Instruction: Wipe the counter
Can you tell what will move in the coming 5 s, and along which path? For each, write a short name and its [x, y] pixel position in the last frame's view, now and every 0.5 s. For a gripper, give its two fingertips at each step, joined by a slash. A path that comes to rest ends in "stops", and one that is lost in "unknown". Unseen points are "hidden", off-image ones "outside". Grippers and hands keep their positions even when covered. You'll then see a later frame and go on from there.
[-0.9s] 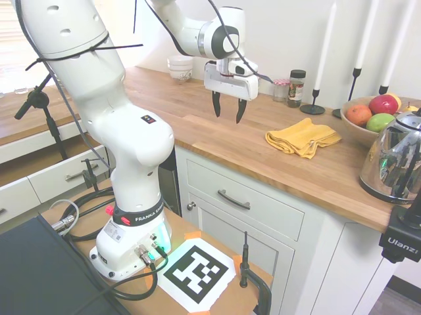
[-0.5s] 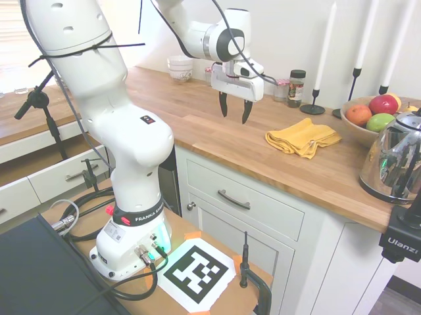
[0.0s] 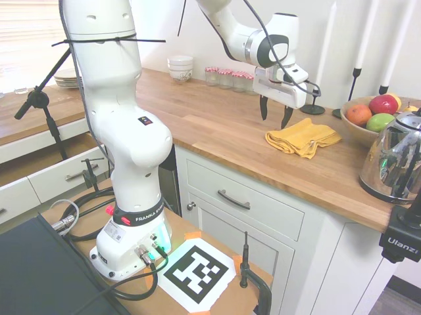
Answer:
yellow folded cloth: [303, 138] [309, 140] [312, 141] [312, 141] [311, 140] [308, 139] [306, 138] [303, 137] [275, 127] [247, 118] [229, 115]
gripper: [285, 126]/[268, 118] [310, 135]/[293, 124] [314, 140]/[296, 129] [313, 141]/[296, 130] [311, 141]/[297, 132] [308, 139]/[299, 133] [304, 137]/[303, 136] [297, 133]/[297, 133] [270, 123]/[270, 123] [246, 115]/[246, 115] [222, 110]/[222, 110]

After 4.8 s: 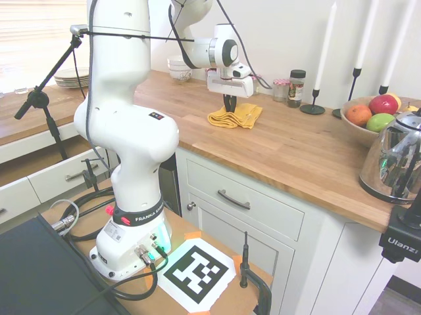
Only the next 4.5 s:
yellow folded cloth: [235, 116] [224, 114] [213, 113] [229, 115] [251, 118] [285, 127] [302, 132] [306, 134] stops
gripper: [234, 113]/[234, 113] [210, 109]/[210, 109] [208, 109]/[208, 109] [220, 111]/[220, 111] [246, 115]/[246, 115] [282, 124]/[282, 124] [300, 130]/[300, 130] [301, 131]/[301, 131] [303, 132]/[298, 129] [307, 133]/[292, 126]

